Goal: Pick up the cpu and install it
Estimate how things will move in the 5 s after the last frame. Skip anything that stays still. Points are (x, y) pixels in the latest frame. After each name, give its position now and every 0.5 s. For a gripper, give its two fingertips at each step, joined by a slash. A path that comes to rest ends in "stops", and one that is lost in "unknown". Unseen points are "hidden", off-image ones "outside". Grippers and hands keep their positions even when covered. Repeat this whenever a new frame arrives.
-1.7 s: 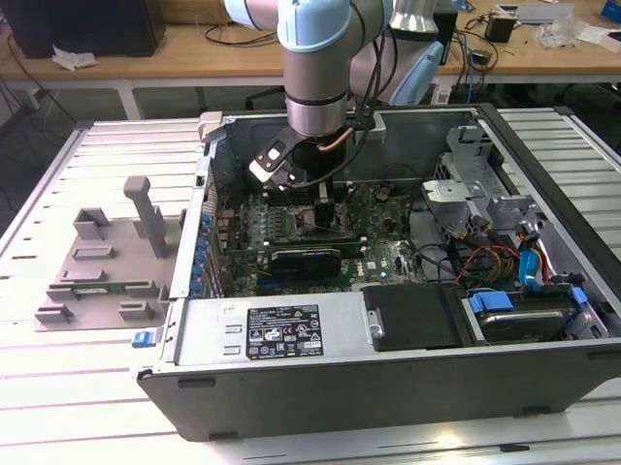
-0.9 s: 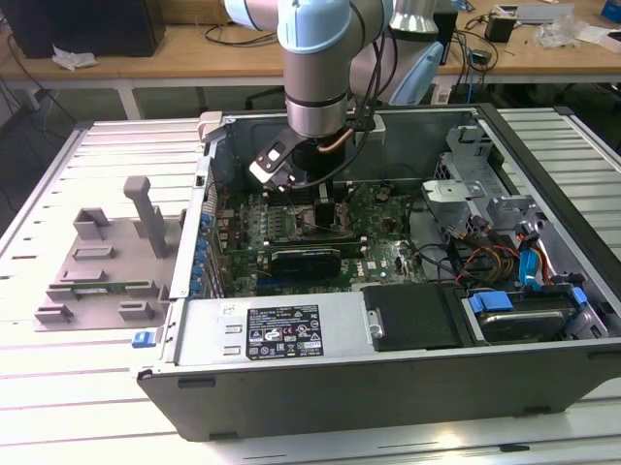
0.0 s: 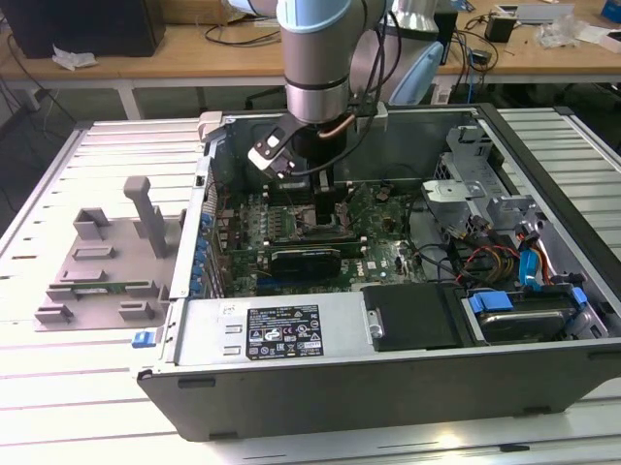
gripper: (323, 221)/(320, 200) (323, 212)/(320, 190) (324, 202)/(321, 181) (324, 201)/(321, 183) (323, 196)/(322, 190) (323, 193)/(322, 193) (323, 193)/(322, 193) (323, 193)/(322, 193) (323, 193)/(323, 193) (330, 193)/(330, 193) (352, 193)/(352, 193)

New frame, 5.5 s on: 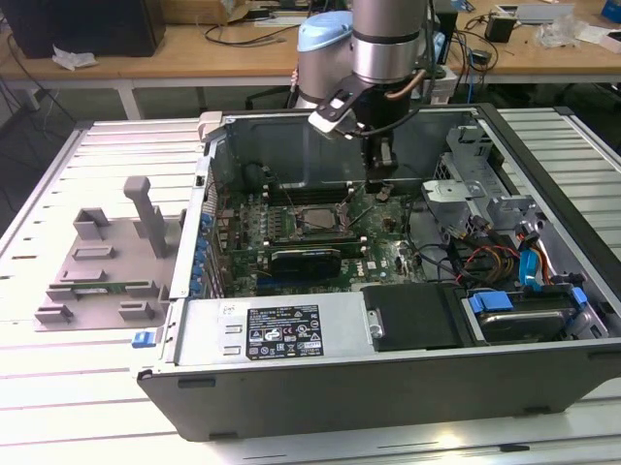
metal CPU socket cover: (355, 206) (355, 206) (355, 206) (355, 206) (355, 206) (354, 206) (353, 205) (349, 203) (345, 202) stops
gripper: (374, 193)/(373, 193) (382, 193)/(382, 192) (385, 193)/(385, 193) (384, 197)/(384, 197) (383, 197)/(383, 197) (379, 197)/(378, 197) (373, 196)/(373, 196) (367, 196)/(366, 195) (361, 195)/(361, 195) stops

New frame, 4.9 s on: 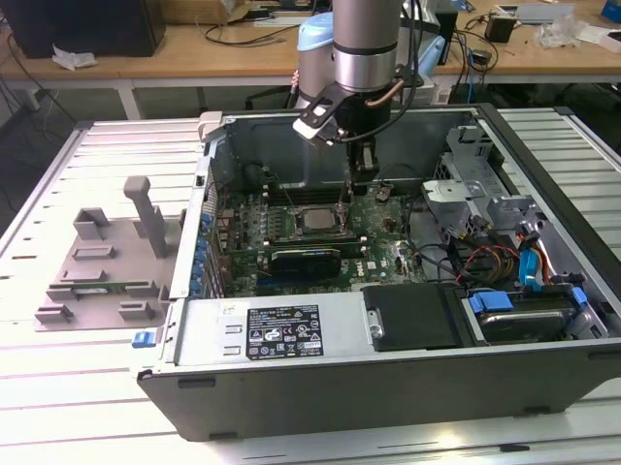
metal CPU socket cover: (343, 201) (343, 201) (342, 201) (342, 201) (341, 201) (338, 204) (323, 216) stops
gripper: (358, 195)/(358, 195) (357, 195)/(357, 195) (356, 195)/(356, 195) (355, 195)/(355, 195) (354, 195)/(354, 195) (351, 195)/(351, 195) (351, 195)/(350, 195) (348, 195)/(348, 195) (346, 197)/(346, 196) (341, 199)/(341, 199) (338, 201)/(338, 201)

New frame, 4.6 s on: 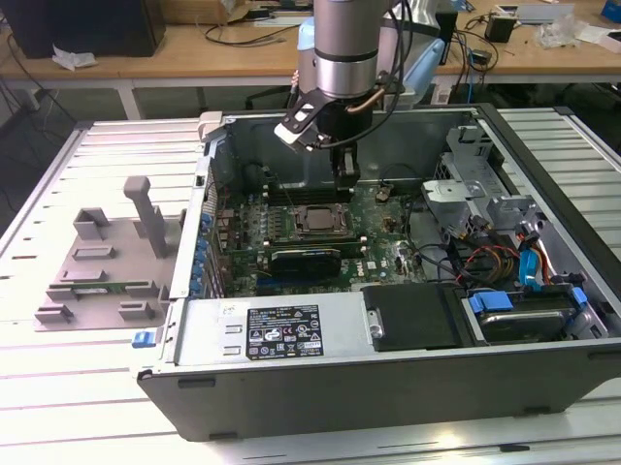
gripper: (341, 199)/(340, 199) (337, 202)/(337, 201) (330, 204)/(330, 203) stops

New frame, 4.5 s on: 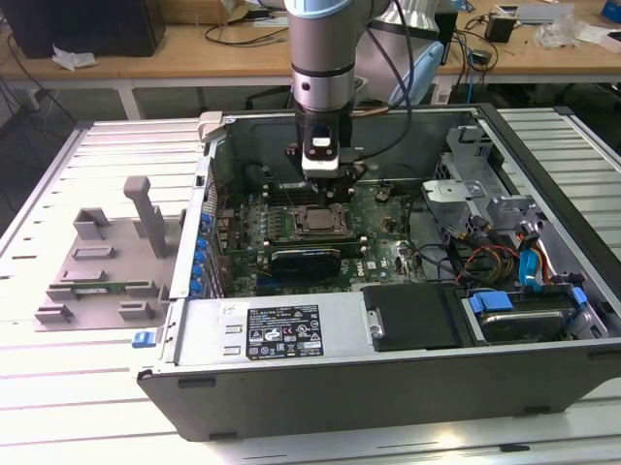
gripper: (326, 205)/(326, 205) (326, 205)/(325, 205) (325, 206)/(325, 206) (323, 209)/(323, 209) (322, 211)/(322, 211) (319, 212)/(318, 212) (312, 214)/(312, 214) (307, 216)/(307, 216) (303, 217)/(303, 217) stops

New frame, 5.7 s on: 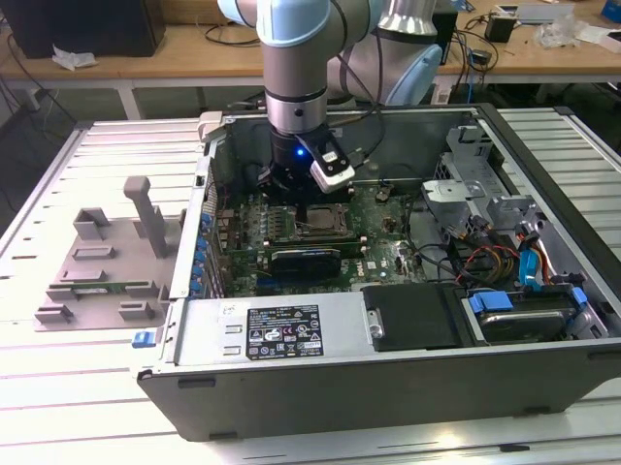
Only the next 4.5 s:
gripper: (302, 220)/(301, 220) (302, 220)/(301, 220) (302, 220)/(301, 220) (302, 218)/(301, 218) (302, 216)/(301, 216) (302, 210)/(301, 210) (302, 207)/(301, 207) (303, 207)/(302, 207) (316, 206)/(316, 206) (323, 207)/(323, 207)

